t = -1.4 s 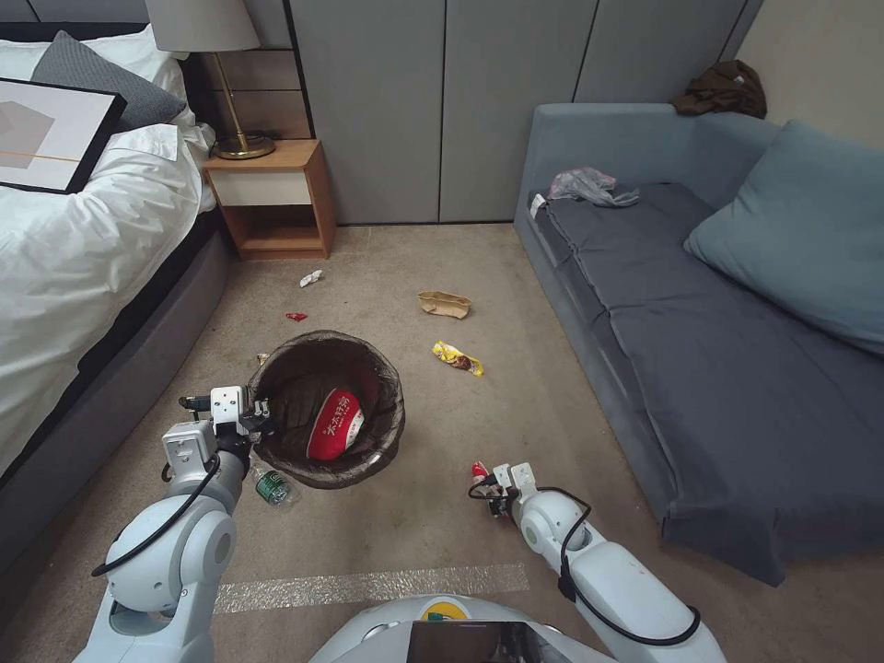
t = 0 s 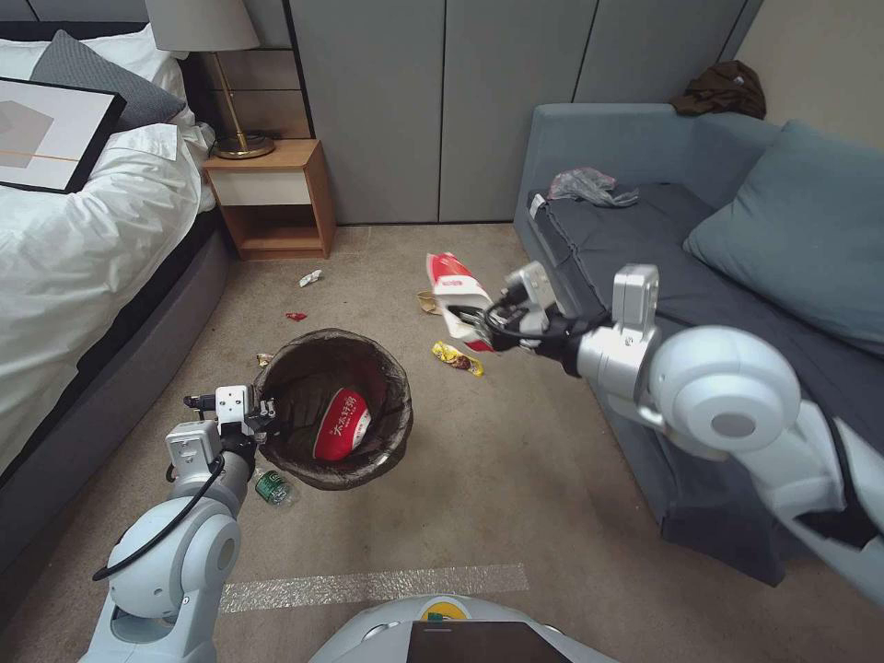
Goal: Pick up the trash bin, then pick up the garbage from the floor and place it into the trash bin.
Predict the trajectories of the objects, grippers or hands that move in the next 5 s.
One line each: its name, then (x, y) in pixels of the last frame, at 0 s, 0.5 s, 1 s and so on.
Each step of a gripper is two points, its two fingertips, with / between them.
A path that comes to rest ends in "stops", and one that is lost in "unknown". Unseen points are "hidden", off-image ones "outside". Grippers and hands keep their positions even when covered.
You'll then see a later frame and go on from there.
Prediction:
flattened red paper cup: (461, 301) (411, 333) (361, 364) (334, 393) (321, 419) (314, 435) stops
yellow snack wrapper: (457, 359) hidden hidden hidden hidden hidden (457, 359) (457, 360) (458, 365) (459, 385) (462, 415)
brown paper bag: (445, 304) (445, 304) (445, 304) (445, 304) (445, 304) (445, 304) (445, 304) (445, 305) (445, 310) (446, 324) (447, 346)
robot's right gripper: (484, 339)/(484, 339) (328, 319)/(328, 320) (322, 371)/(321, 371) (335, 369)/(321, 381) (331, 355)/(288, 386) (407, 206)/(349, 223) (647, 220)/(581, 228) (619, 384)/(561, 383) (623, 350)/(563, 352) stops

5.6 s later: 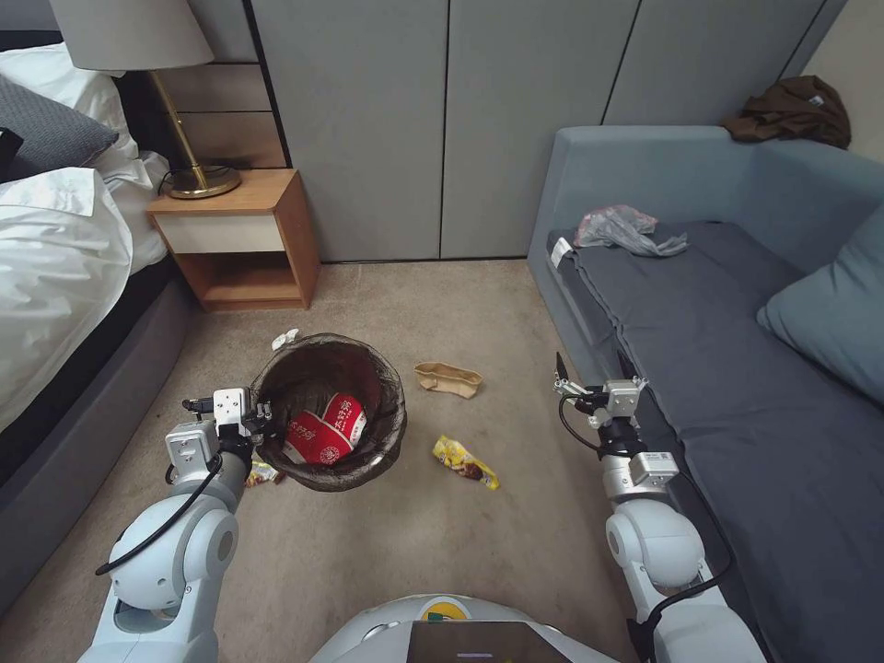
yellow snack wrapper: (466, 463) (471, 515) (471, 525) (471, 525) (471, 525) (471, 525) (471, 525) (471, 525) (471, 525) (469, 520) (473, 514)
brown paper bag: (449, 378) (452, 416) stops
robot's right gripper: (620, 350)/(561, 352) (614, 350)/(556, 352) (584, 376)/(533, 380) (515, 420)/(473, 428) (504, 449)/(464, 460) (487, 481)/(449, 500) (492, 499)/(455, 520) (491, 512)/(454, 534) (482, 513)/(446, 536) (483, 514)/(451, 534) (478, 514)/(457, 527)

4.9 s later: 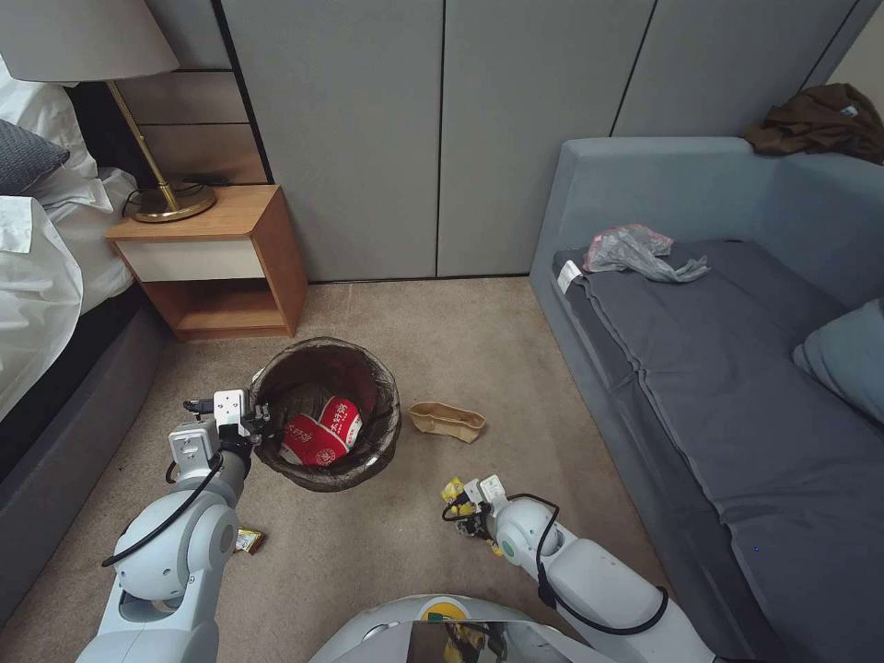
yellow snack wrapper: (471, 515) (479, 511) (496, 465) (438, 435) (380, 405) (327, 385) (312, 399) (318, 416) (328, 425) stops
robot's right gripper: (480, 513)/(455, 529) (472, 512)/(463, 518) (483, 475)/(483, 475) (470, 361)/(469, 361) (345, 321)/(345, 321) (311, 382)/(311, 382) (297, 392)/(286, 399) (322, 361)/(283, 380) (344, 347)/(295, 366) (479, 234)/(430, 245) (610, 314)/(555, 316)

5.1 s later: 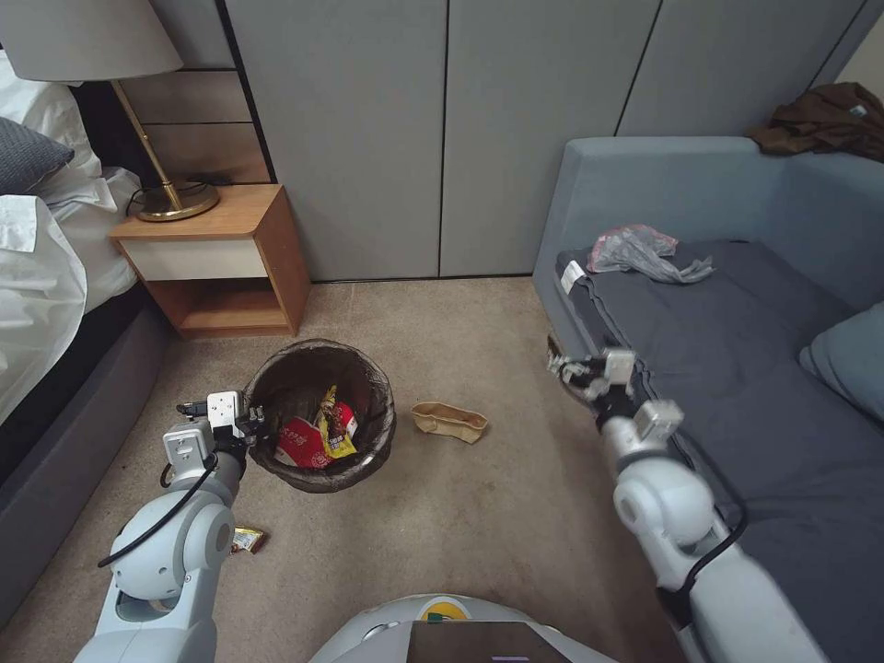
robot's right gripper: (606, 333)/(552, 333) (576, 358)/(523, 365) (553, 344)/(507, 356) (513, 361)/(475, 379) (493, 378)/(460, 400) (469, 385)/(440, 410) (460, 390)/(431, 417) (457, 398)/(430, 425) (461, 404)/(433, 429) (470, 405)/(443, 429) (468, 402)/(447, 420)

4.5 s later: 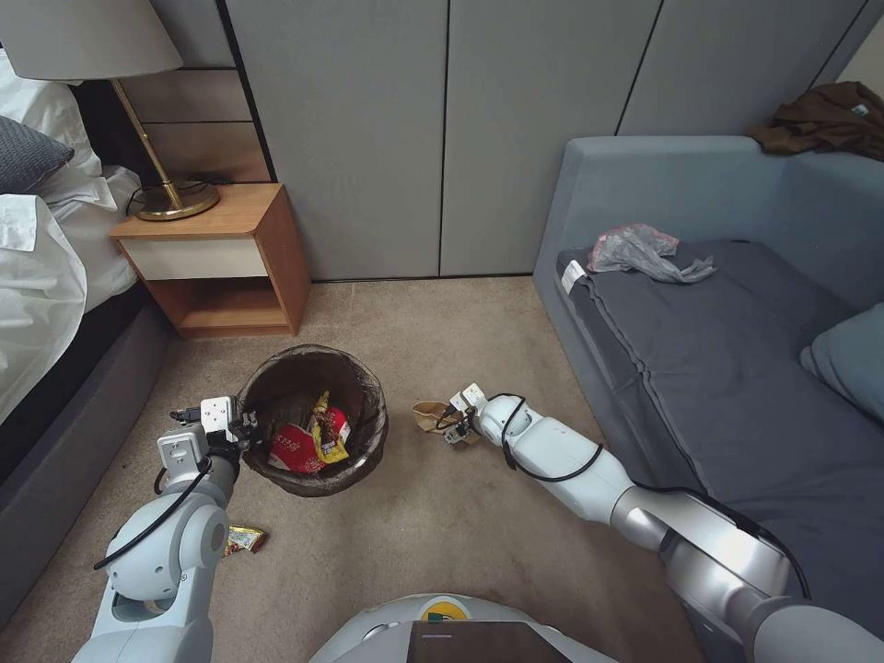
brown paper bag: (449, 421) (449, 420) (449, 418) (446, 401) (443, 383) (352, 366) (260, 349) (284, 373) (295, 399) (297, 424) (297, 427)
robot's right gripper: (470, 405)/(443, 429) (468, 402)/(447, 420) (460, 406)/(453, 412) (451, 410)/(451, 410) (451, 392)/(451, 392) (425, 277)/(425, 277) (258, 330)/(258, 331) (306, 370)/(306, 370) (315, 390)/(310, 396) (339, 359)/(310, 386) (441, 226)/(390, 246)

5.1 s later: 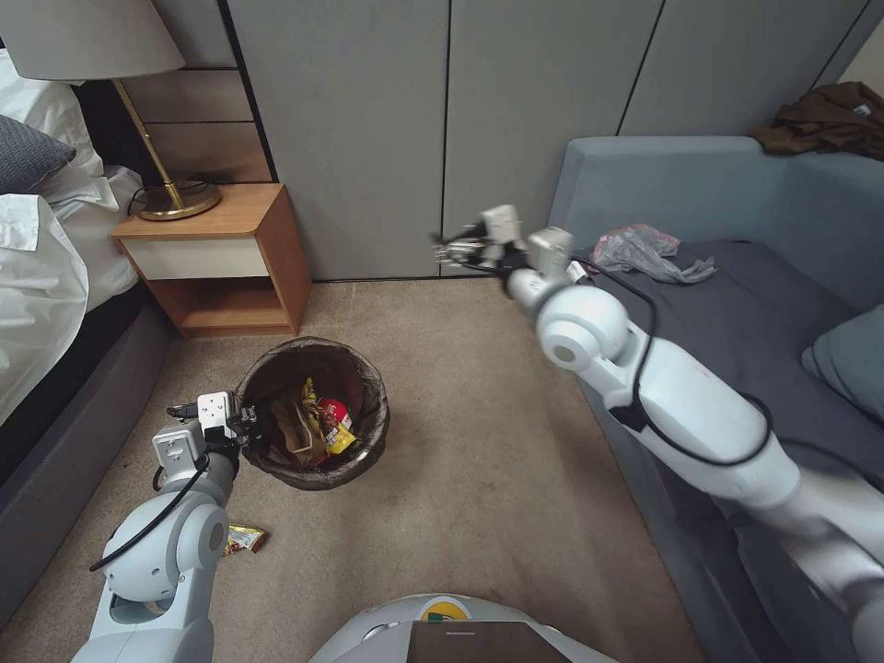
trash bin with dark liner: (312, 413) (317, 416) (322, 419) stops
flattened red paper cup: (301, 442) (307, 446) (312, 449) (318, 453) stops
red paper cup with white lettering: (329, 420) (334, 423) (339, 425) (344, 428) stops
yellow snack wrapper: (327, 418) (332, 421) (337, 424) (343, 427) stops
brown paper bag: (297, 427) (302, 430) (306, 432) (311, 435) stops
robot's left gripper: (249, 394)/(250, 393) (259, 395)/(260, 395) (267, 399)/(267, 399) stops
robot's right gripper: (488, 207)/(435, 225) (640, 289)/(578, 290) (635, 341)/(575, 338) (618, 348)/(559, 346) (610, 350)/(552, 348) (607, 351)/(550, 350) (606, 353)/(549, 351) (605, 354)/(548, 352) (604, 354)/(547, 353) stops

